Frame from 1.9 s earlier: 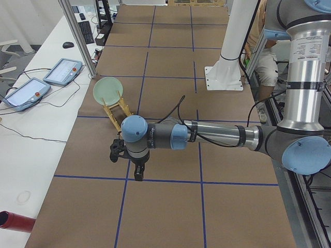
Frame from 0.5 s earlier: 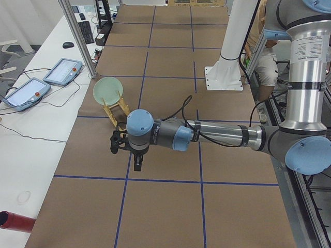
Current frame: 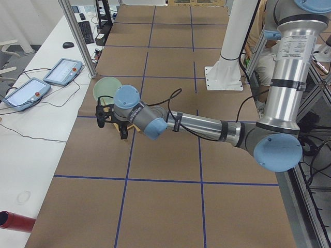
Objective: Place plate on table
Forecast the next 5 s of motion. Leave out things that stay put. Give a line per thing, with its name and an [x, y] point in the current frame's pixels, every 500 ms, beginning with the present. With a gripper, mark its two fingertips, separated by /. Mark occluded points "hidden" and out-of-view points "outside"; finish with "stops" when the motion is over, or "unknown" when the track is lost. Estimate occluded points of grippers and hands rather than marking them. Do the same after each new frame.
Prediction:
pale green plate: [108, 91] [108, 91] [108, 91] [108, 91] [108, 91] [108, 91] [108, 85] [108, 74] [120, 66] [145, 72] [158, 81]
robot's left gripper: [120, 132]/[118, 114] [109, 108]/[105, 92] [106, 93]/[101, 77] [104, 88]/[99, 73] [106, 86]/[102, 72] [105, 82]/[103, 74] [104, 77]/[104, 77] [104, 62]/[104, 62] [117, 49]/[117, 49] [141, 61]/[141, 61] [158, 81]/[158, 81]

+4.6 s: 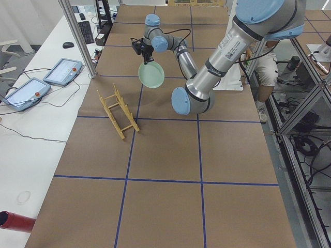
pale green plate: [152, 74] [161, 83] [170, 91] [174, 95] stops
robot's left gripper: [148, 67]/[148, 67] [163, 85]/[163, 85] [170, 89]/[169, 88] [158, 80]/[155, 75] [131, 81]/[131, 71] [119, 120]/[124, 106] [143, 175]/[148, 156] [150, 180]/[153, 161] [149, 182]/[152, 163] [148, 183]/[149, 163] [146, 181]/[146, 161]

